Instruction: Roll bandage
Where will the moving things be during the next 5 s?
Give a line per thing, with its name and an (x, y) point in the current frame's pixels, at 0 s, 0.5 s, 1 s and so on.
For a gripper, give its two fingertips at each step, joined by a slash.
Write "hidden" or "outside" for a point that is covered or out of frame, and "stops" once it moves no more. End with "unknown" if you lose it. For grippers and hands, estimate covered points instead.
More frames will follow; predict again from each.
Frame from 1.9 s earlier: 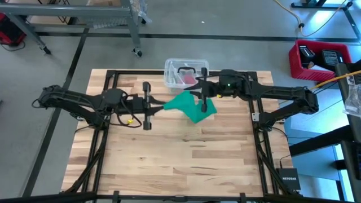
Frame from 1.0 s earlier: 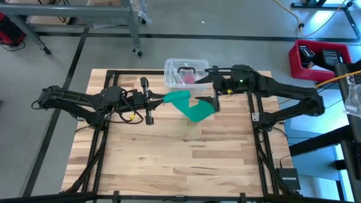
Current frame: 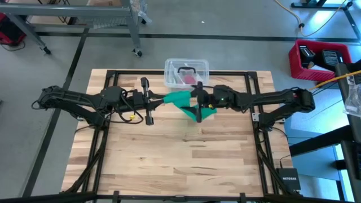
green bandage: (190, 105) (190, 107) (184, 102) (179, 100) (182, 107) (190, 120) (191, 121) (187, 113) (184, 111) (185, 115) (187, 115)
robot's left gripper: (169, 98)/(169, 98) (167, 103)/(167, 104) (160, 93)/(160, 94) (158, 76)/(158, 77) (162, 79)/(162, 79) (173, 95)/(173, 96) (179, 115)/(179, 115) (182, 126)/(182, 126) (184, 133)/(184, 133) (185, 131)/(185, 131) (186, 129)/(186, 129)
robot's right gripper: (180, 108)/(181, 97) (182, 101)/(182, 100) (182, 109)/(182, 108) (183, 123)/(183, 123) (186, 133)/(186, 133) (191, 128)/(191, 128) (192, 99)/(192, 99) (182, 71)/(182, 70) (175, 91)/(176, 86) (178, 99)/(180, 91) (191, 101)/(193, 93)

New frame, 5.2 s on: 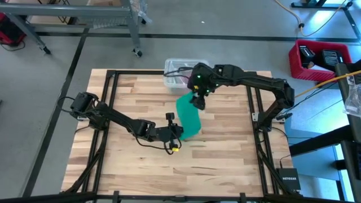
green bandage: (188, 114) (187, 114) (186, 113) (185, 113) (185, 113) (186, 112) (188, 109) (191, 106) (195, 108) (196, 113) (192, 116)
robot's left gripper: (186, 129)/(186, 129) (186, 128)/(186, 128) (180, 111)/(181, 111) (175, 103)/(176, 104) (175, 103)/(176, 104) (175, 105)/(175, 105) (184, 126)/(184, 126) (180, 149)/(179, 149) (179, 151)/(179, 152) (176, 157)/(176, 158) (175, 152)/(175, 153)
robot's right gripper: (190, 104)/(192, 96) (206, 95)/(207, 85) (210, 109)/(210, 99) (195, 116)/(195, 106) (190, 124)/(189, 118) (200, 117)/(200, 117) (197, 61)/(197, 61) (200, 42)/(201, 42) (208, 68)/(213, 58) (206, 82)/(210, 71) (216, 97)/(217, 86)

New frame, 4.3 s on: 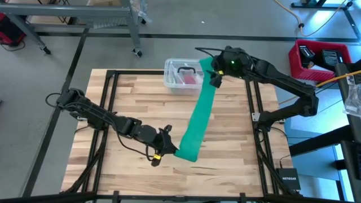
green bandage: (198, 112) (194, 115) (190, 117) (188, 118) (189, 115) (185, 115) (181, 117) (180, 114) (181, 109) (182, 103) (182, 104)
robot's left gripper: (179, 153)/(179, 154) (174, 154)/(174, 155) (176, 129)/(176, 129) (175, 108)/(175, 108) (175, 102)/(175, 103) (173, 116)/(173, 117) (158, 139)/(157, 139) (152, 132)/(152, 133) (164, 94)/(164, 95) stops
robot's right gripper: (206, 71)/(212, 59) (215, 91)/(218, 80) (216, 103)/(215, 91) (198, 111)/(196, 97) (185, 108)/(185, 96) (183, 99)/(184, 98) (187, 90)/(187, 90) (187, 91)/(187, 91) (183, 101)/(183, 99) (190, 103)/(191, 92) (190, 113)/(189, 104)

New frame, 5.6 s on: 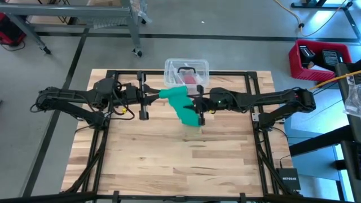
green bandage: (182, 105) (178, 98) (178, 98) (185, 112) (195, 125) (195, 113) (192, 103) (190, 105) (191, 111) stops
robot's left gripper: (165, 92)/(165, 93) (155, 84)/(155, 85) (158, 74)/(158, 75) (165, 83)/(165, 83) (176, 99)/(176, 100) (181, 120)/(181, 121) (181, 131)/(180, 131) (183, 132)/(183, 133) (188, 132)/(188, 132) (187, 127)/(187, 128) (187, 128)/(187, 128)
robot's right gripper: (184, 107)/(184, 106) (189, 115)/(189, 114) (190, 130)/(190, 130) (197, 143)/(197, 143) (201, 136)/(201, 136) (201, 100)/(201, 100) (198, 65)/(198, 64) (181, 68)/(183, 66) (182, 96)/(185, 90) (185, 95)/(188, 88) (186, 100)/(188, 94)

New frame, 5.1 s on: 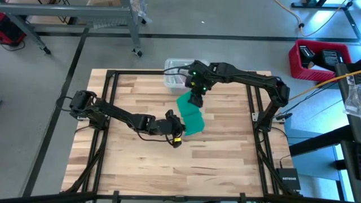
green bandage: (191, 113) (192, 129) (195, 127) (193, 111) (192, 111) (193, 112) (196, 108) (196, 104) (194, 104) (190, 105) (187, 106)
robot's left gripper: (187, 128)/(187, 128) (187, 128)/(187, 128) (189, 125)/(189, 126) (185, 109)/(185, 110) (185, 108)/(185, 108) (185, 107)/(185, 108) (185, 113)/(185, 114) (184, 133)/(184, 134) (175, 113)/(175, 114) (175, 105)/(175, 106) (176, 98)/(176, 99)
robot's right gripper: (189, 101)/(190, 95) (199, 95)/(201, 88) (214, 113)/(213, 105) (211, 121)/(211, 113) (203, 122)/(202, 114) (202, 121)/(201, 119) (208, 98)/(208, 98) (209, 66)/(209, 65) (214, 87)/(218, 77) (215, 99)/(216, 87) (192, 108)/(192, 94)

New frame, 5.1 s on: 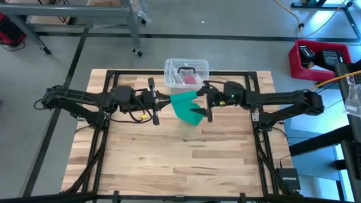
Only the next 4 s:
robot's left gripper: (176, 98)/(176, 99) (176, 98)/(176, 99) (172, 124)/(172, 125) (174, 108)/(174, 109) (176, 96)/(176, 97) (173, 95)/(173, 96) (173, 95)/(173, 96) (167, 97)/(167, 98) (164, 90)/(164, 91)
robot's right gripper: (189, 111)/(188, 97) (184, 108)/(183, 101) (196, 82)/(196, 82) (192, 97)/(192, 96) (193, 102)/(193, 95) (198, 110)/(197, 101) (184, 111)/(184, 104) (198, 102)/(198, 102) (195, 114)/(195, 114)

